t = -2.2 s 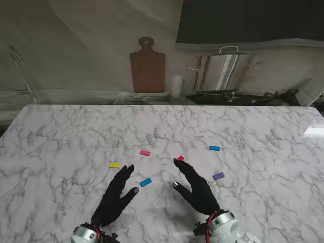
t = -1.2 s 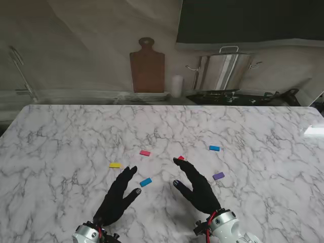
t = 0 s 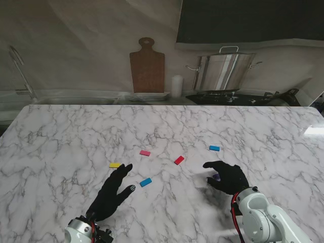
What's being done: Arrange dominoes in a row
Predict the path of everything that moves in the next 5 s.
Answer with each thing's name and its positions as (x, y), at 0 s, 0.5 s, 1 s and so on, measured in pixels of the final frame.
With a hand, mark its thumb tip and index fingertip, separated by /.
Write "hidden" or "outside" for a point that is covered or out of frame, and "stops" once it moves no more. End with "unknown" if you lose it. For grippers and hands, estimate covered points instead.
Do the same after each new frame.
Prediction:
right hand: (208, 180)/(204, 166) (217, 182)/(214, 170) (219, 182)/(215, 171) (219, 181)/(215, 173) (219, 181)/(215, 174) (219, 181)/(215, 174) (218, 180)/(214, 174) (218, 180)/(214, 174) (218, 180)/(216, 175) (218, 179)/(216, 173) (216, 176)/(214, 171)

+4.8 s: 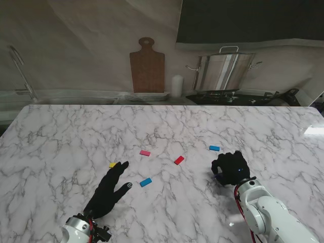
purple domino: (218, 176) (213, 174) (203, 174) (189, 180) (170, 191) (158, 201) (154, 206) stops
left hand: (131, 185)/(128, 162) (130, 184)/(127, 162) (129, 184)/(126, 162) (128, 183)/(124, 161) (126, 182)/(122, 160) (124, 182)/(121, 159) stops
right hand: (217, 178)/(215, 172) (212, 175)/(210, 170) (202, 176)/(202, 171) (187, 182)/(189, 176) (168, 193)/(171, 186) (156, 203)/(159, 196) (152, 208)/(154, 201) (152, 209)/(154, 203) (152, 209)/(154, 203) (152, 210)/(154, 202) (151, 212)/(153, 200)

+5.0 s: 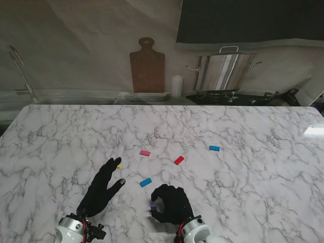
right hand: (151, 213)/(153, 200) (161, 198)/(163, 179) (184, 173)/(184, 157) (204, 158)/(203, 145) (212, 151)/(213, 140) (213, 150)/(214, 140) (212, 152)/(212, 144) (213, 152)/(211, 146) stops

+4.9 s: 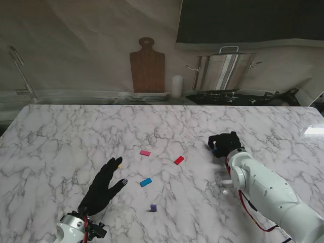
blue domino: (216, 150) (216, 151) (216, 151) (216, 151) (214, 149) (207, 149) (198, 152) (189, 161) (175, 172) (165, 183) (159, 191)
right hand: (214, 153)/(212, 148) (215, 154)/(211, 148) (215, 153)/(213, 149) (216, 153)/(214, 150) (213, 151)/(211, 147) (205, 150)/(203, 146) (197, 153)/(196, 148) (188, 162)/(188, 157) (174, 174)/(176, 168) (163, 184)/(165, 178) (157, 192)/(159, 186)

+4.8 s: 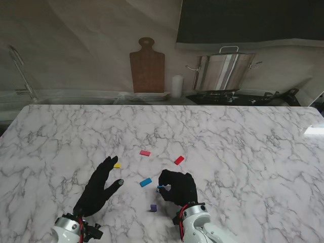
blue domino: (160, 189) (156, 194) (155, 196) stops
right hand: (158, 190)/(160, 184) (155, 195)/(156, 189) (154, 197)/(155, 191) (153, 198)/(155, 192) stops

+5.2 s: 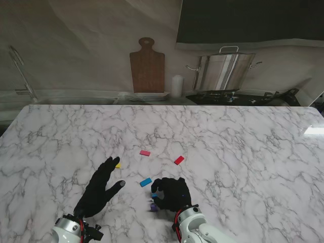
right hand: (153, 199)/(153, 191) (153, 199)/(154, 190) (154, 199)/(154, 189) (162, 186)/(162, 174) (170, 173)/(170, 158) (175, 165)/(174, 151) (177, 163)/(175, 151) (178, 165)/(173, 155) (179, 165)/(174, 157) (179, 164)/(175, 158) (180, 164)/(176, 158)

